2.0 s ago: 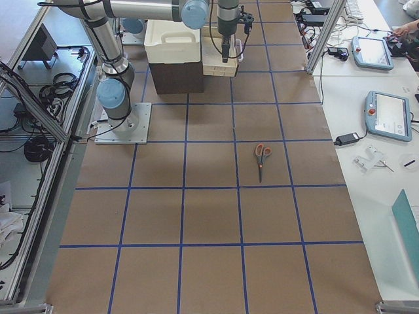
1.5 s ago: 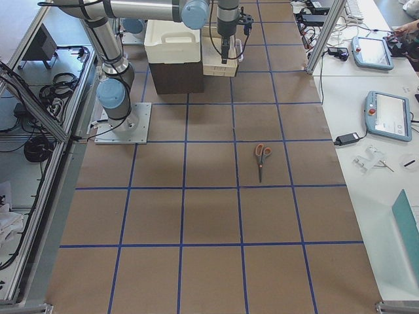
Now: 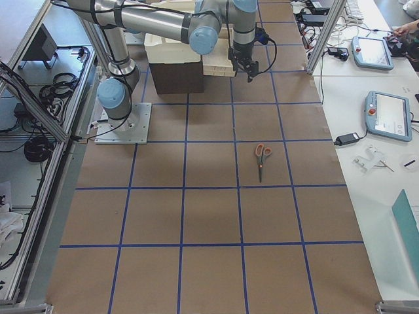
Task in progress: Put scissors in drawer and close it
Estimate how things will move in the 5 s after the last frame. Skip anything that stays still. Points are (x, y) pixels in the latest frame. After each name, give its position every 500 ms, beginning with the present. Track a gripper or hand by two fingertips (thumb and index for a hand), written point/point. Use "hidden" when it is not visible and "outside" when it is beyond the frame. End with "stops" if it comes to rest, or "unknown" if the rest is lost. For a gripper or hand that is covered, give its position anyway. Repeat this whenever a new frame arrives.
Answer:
orange-handled scissors: (262, 158) (262, 158) (262, 158) (262, 158) (262, 158) (262, 158) (262, 158) (262, 158) (262, 158) (264, 156) (261, 130)
operator's hand: (398, 35)/(393, 32) (398, 35)/(393, 32) (398, 35)/(393, 32) (400, 33)/(396, 31) (401, 32)/(397, 31) (401, 32)/(397, 31) (399, 34)/(395, 32) (398, 35)/(393, 32) (401, 35)/(396, 32) (412, 35)/(409, 32) (412, 36)/(408, 33)
robot's right gripper: (236, 71)/(250, 82) (236, 98)/(254, 106) (244, 120)/(264, 126) (253, 138)/(272, 141) (251, 152)/(270, 155) (254, 158)/(272, 160) (254, 159)/(272, 161) (253, 159)/(270, 162) (256, 162)/(264, 163) (258, 161)/(265, 162) (262, 144)/(268, 145)

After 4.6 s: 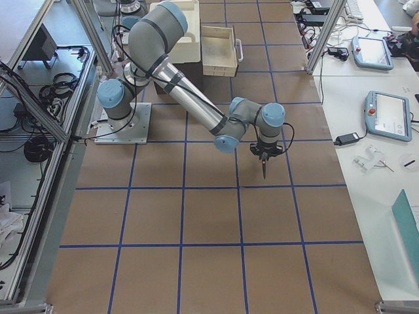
orange-handled scissors: (264, 156) (259, 119) (254, 83) (243, 61) (232, 45) (228, 46) (224, 49) stops
operator's hand: (415, 35)/(412, 31) (411, 37)/(406, 33) (407, 39)/(400, 36) (406, 40)/(400, 36) (407, 40)/(400, 37) (408, 40)/(402, 37) (409, 40)/(404, 37) (408, 40)/(403, 37) (404, 39)/(398, 36) stops
robot's right gripper: (260, 158)/(267, 159) (261, 133)/(268, 133) (252, 89)/(258, 89) (240, 62)/(246, 62) (229, 49)/(234, 49) (222, 45)/(227, 45) (219, 46)/(225, 46) (218, 42)/(233, 42) (230, 37)/(243, 43) (237, 43)/(243, 54) (238, 49)/(241, 60)

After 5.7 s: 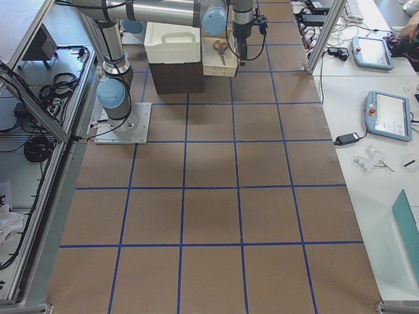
robot's left gripper: outside outside (229, 2)/(229, 10) (234, 21)/(235, 30) (251, 17)/(253, 26) (252, 30)/(255, 39) (247, 44)/(252, 54) (246, 51)/(251, 60) (241, 53)/(245, 63) (241, 56)/(243, 66) (237, 54)/(239, 65)
robot's right gripper: (240, 53)/(242, 65) (239, 50)/(241, 63) (236, 49)/(237, 61) (234, 51)/(235, 64) stops

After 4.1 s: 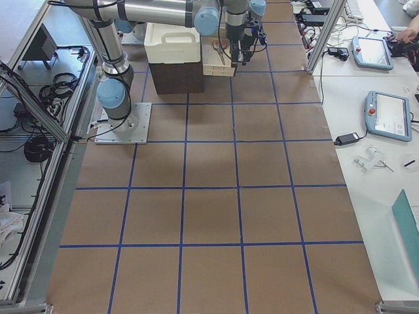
orange-handled scissors: (219, 50) (217, 49) (215, 49) (210, 48) (205, 48) hidden hidden hidden hidden hidden hidden
wooden drawer with white handle: (217, 52) (216, 51) (214, 51) (209, 50) (204, 50) (194, 50) (189, 50) stops
robot's left gripper: (241, 54)/(245, 64) (240, 56)/(243, 66) (236, 53)/(238, 64) (234, 49)/(236, 60) (226, 44)/(229, 55) (214, 44)/(216, 55) (209, 44)/(210, 56) (208, 45)/(208, 57) (222, 43)/(224, 53) (236, 29)/(237, 39) (239, 10)/(241, 20)

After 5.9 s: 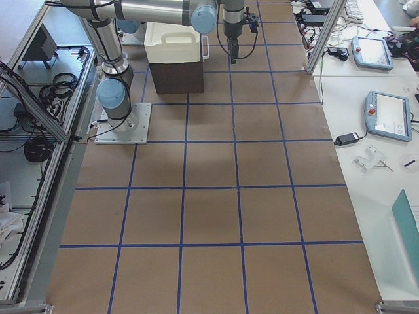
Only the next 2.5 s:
operator's hand: (414, 27)/(410, 25) (412, 24)/(408, 22) (411, 24)/(406, 21) (409, 28)/(404, 27) (407, 31)/(402, 30) (405, 31)/(400, 30)
robot's left gripper: outside/(231, 2) outside outside outside stops

